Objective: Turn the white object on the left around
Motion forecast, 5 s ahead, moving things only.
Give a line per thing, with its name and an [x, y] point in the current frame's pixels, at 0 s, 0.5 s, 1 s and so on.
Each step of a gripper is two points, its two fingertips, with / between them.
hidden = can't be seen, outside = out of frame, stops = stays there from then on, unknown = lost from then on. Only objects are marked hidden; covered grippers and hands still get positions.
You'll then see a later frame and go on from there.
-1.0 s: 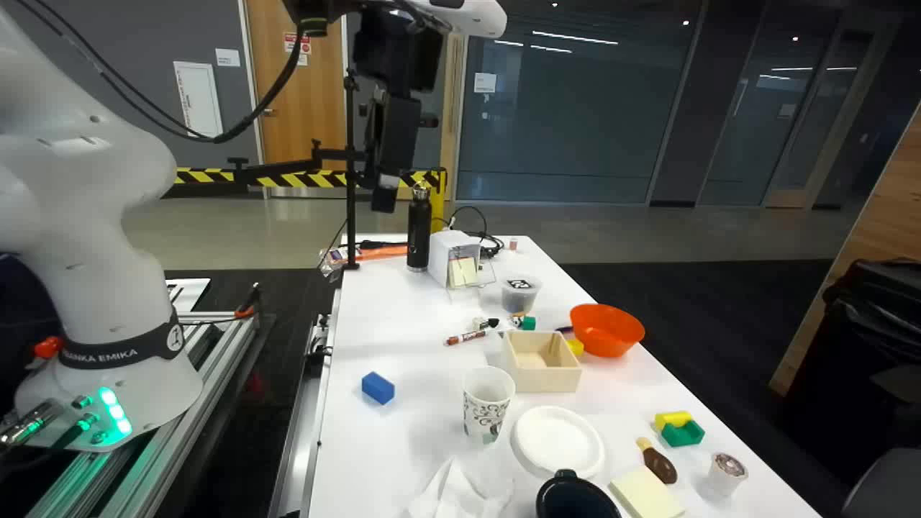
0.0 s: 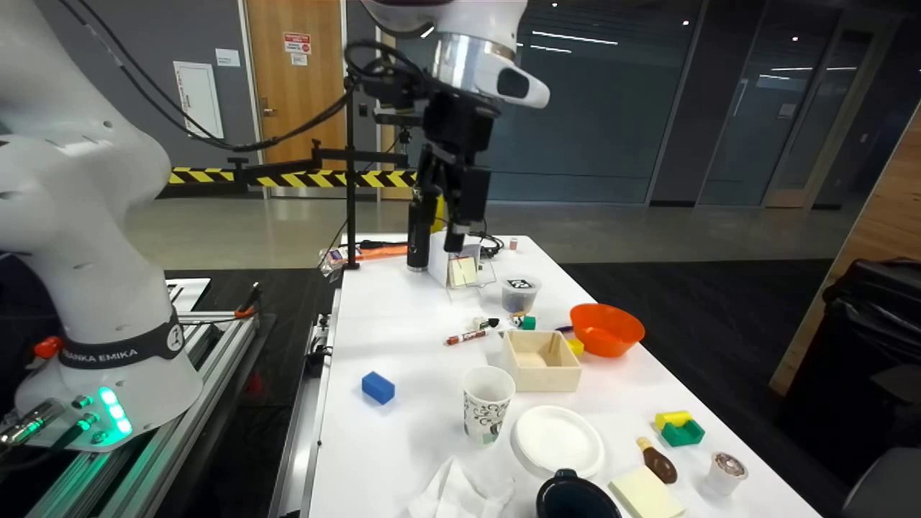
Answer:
gripper: [453, 251]/[428, 227] [501, 276]/[469, 253] [510, 277]/[483, 254] [514, 278]/[487, 255] [517, 286]/[493, 261] [507, 292]/[486, 267] [497, 297]/[479, 271] [491, 298]/[475, 272] [484, 299]/[470, 275] [479, 293]/[470, 278] [476, 277]/[474, 274]

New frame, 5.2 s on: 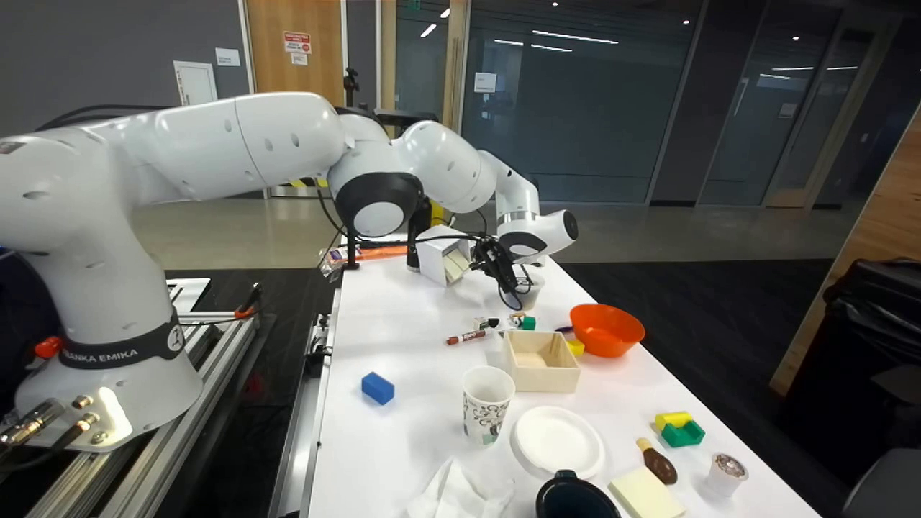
white box with sticky notes: [443, 255] [433, 255] [435, 262] stops
gripper: [473, 270]/[472, 268] [465, 265]/[463, 263] [467, 266]/[465, 264] [463, 262]/[461, 260] [459, 252]/[457, 251] [468, 250]/[453, 243] [487, 244]/[459, 234] [532, 242]/[501, 233] [564, 250]/[534, 241] [543, 215]/[519, 208] [566, 215]/[539, 205]

